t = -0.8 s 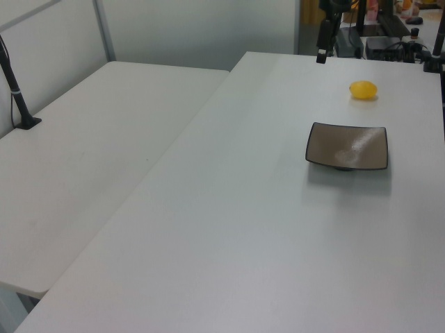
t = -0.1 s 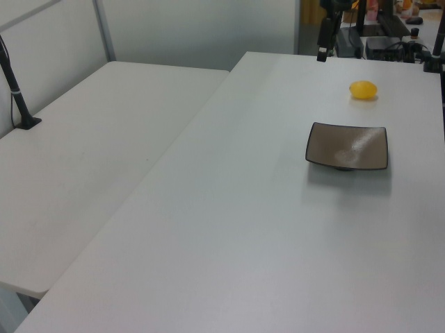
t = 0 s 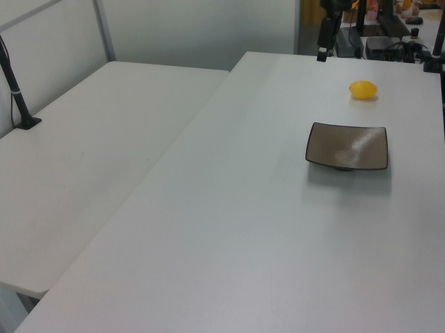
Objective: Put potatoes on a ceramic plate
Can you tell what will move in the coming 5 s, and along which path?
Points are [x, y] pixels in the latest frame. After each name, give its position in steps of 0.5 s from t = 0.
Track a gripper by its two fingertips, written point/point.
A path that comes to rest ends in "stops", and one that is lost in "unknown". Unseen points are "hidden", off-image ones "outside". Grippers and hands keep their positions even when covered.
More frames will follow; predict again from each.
gripper: [328, 50]/[321, 61] [327, 49]/[324, 61] [331, 51]/[333, 63] [344, 46]/[347, 57] [356, 19]/[357, 33] [365, 17]/[364, 31] [366, 42]/[364, 55] [361, 65]/[359, 79] [365, 71]/[363, 86] [364, 80]/[362, 95] [365, 85]/[363, 100]

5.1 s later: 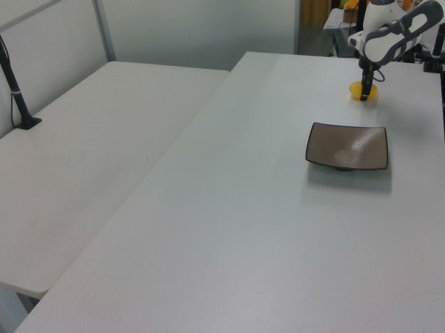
yellow potato: [363, 89] [362, 79] [365, 55] [361, 47] [352, 62] [347, 88] [345, 122] [344, 140] [350, 147] stops
gripper: [364, 87]/[363, 99] [364, 84]/[363, 95] [366, 56]/[366, 66] [364, 46]/[366, 54] [348, 63]/[348, 72] [350, 92]/[350, 101] [344, 122]/[344, 131] [345, 139]/[344, 149] [345, 137]/[344, 151] [337, 99]/[333, 112] [341, 52]/[332, 63]

